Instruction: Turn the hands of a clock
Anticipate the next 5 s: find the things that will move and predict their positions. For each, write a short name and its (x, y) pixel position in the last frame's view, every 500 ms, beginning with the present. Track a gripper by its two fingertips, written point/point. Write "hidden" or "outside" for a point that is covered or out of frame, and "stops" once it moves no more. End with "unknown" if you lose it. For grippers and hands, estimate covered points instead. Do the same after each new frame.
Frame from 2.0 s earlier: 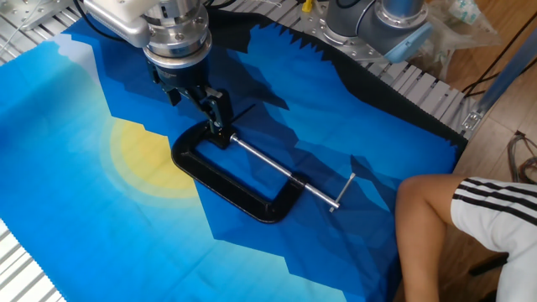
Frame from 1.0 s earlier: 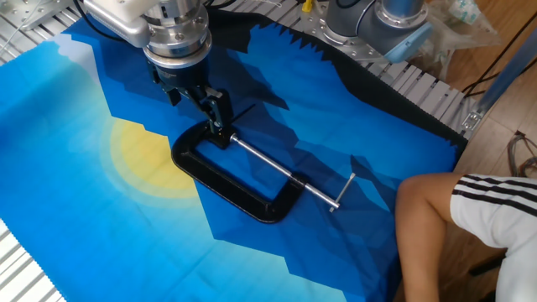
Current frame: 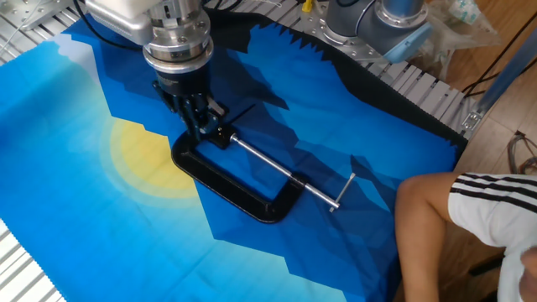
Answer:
gripper: (200, 127)/(199, 127) (201, 128)/(201, 127) (206, 117)/(205, 116) (211, 105)/(211, 105) (212, 94)/(211, 94) (212, 88)/(211, 87) (216, 56)/(216, 56) (224, 49)/(224, 49) (225, 46)/(224, 46) (227, 73)/(226, 72) (223, 106)/(222, 106)

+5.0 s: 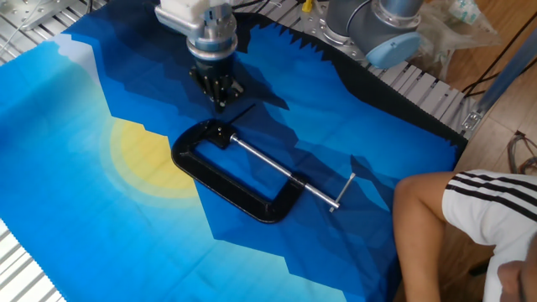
gripper: (223, 105)/(222, 105) (225, 105)/(225, 104) (227, 102)/(227, 101) (224, 112)/(223, 112) (221, 120)/(220, 119) (217, 117)/(216, 117) (221, 108)/(220, 108) (230, 107)/(229, 107) (235, 101)/(235, 101) (244, 101)/(244, 101) (252, 107)/(251, 107)

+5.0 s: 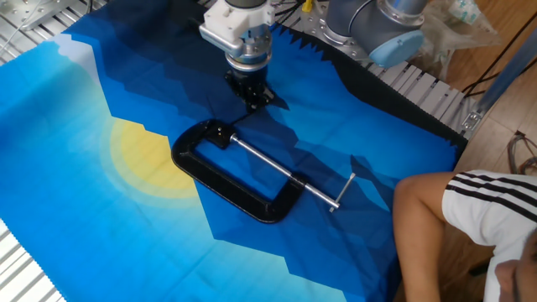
black clock hand: (240, 119) (243, 126) (243, 130) (243, 136) (241, 140) stops
gripper: (252, 108)/(252, 108) (259, 117)/(258, 117) (258, 124)/(258, 124) (255, 130)/(255, 130) (252, 135)/(251, 135) (249, 138)/(248, 138) (251, 133)/(250, 133) (252, 115)/(252, 115) (244, 92)/(243, 92) (235, 82)/(234, 82) (225, 82)/(224, 82)

